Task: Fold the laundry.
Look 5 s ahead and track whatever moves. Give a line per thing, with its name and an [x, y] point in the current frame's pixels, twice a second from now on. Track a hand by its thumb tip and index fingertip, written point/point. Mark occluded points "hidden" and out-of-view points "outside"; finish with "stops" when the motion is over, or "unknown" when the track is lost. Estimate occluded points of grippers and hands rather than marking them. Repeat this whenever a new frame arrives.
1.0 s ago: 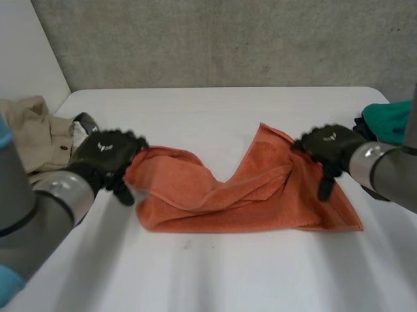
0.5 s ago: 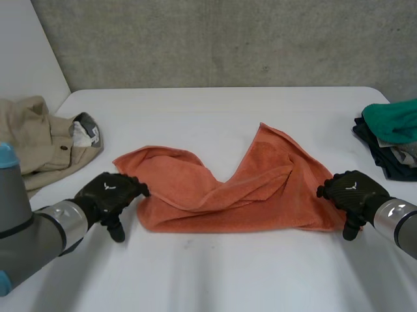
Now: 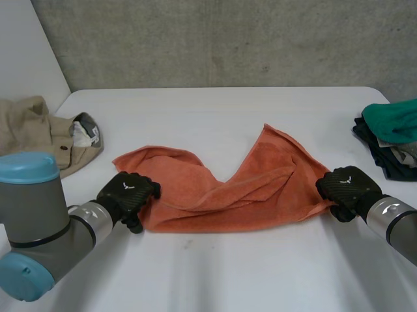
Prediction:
orange towel: [239, 188] [223, 187] [209, 176] [196, 163] [190, 129] [212, 10] [207, 155] [208, 153] [208, 153] [218, 158] [225, 163]
left black-gloved robot hand: [137, 229]/[157, 194] [133, 174]/[142, 152] [119, 147]/[125, 129] [102, 128]/[107, 110] [89, 112]/[92, 95] outside [132, 176]/[140, 151] [100, 179]/[106, 148] [123, 187]/[124, 171] [107, 151]/[112, 137] [94, 126]/[103, 114]
right black-gloved robot hand: [335, 211]/[323, 196] [332, 189]/[320, 173] [338, 164]/[325, 148] [346, 140]/[331, 122] [352, 120]/[337, 101] outside [308, 171]/[301, 161] [324, 169]/[318, 156] [324, 172]/[317, 159] [340, 143]/[329, 129] [353, 124]/[340, 108]

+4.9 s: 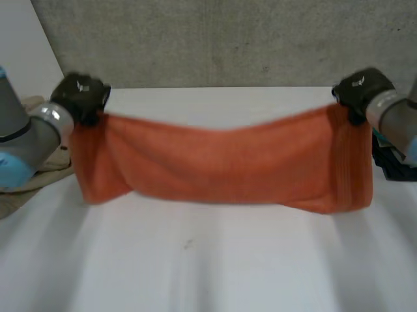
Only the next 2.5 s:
orange towel: [225, 162] [226, 167] [228, 172] [229, 177] [222, 144] [217, 118]
left black-gloved robot hand: [94, 122]/[102, 111] [93, 142]/[104, 129] [91, 163]/[105, 148] [90, 183]/[107, 167] [90, 159]/[102, 146] [91, 140]/[98, 129]
right black-gloved robot hand: [352, 120]/[339, 104] [357, 140]/[343, 125] [361, 160]/[346, 145] [365, 181]/[349, 166] [351, 150]/[340, 137] [341, 125]/[333, 114]

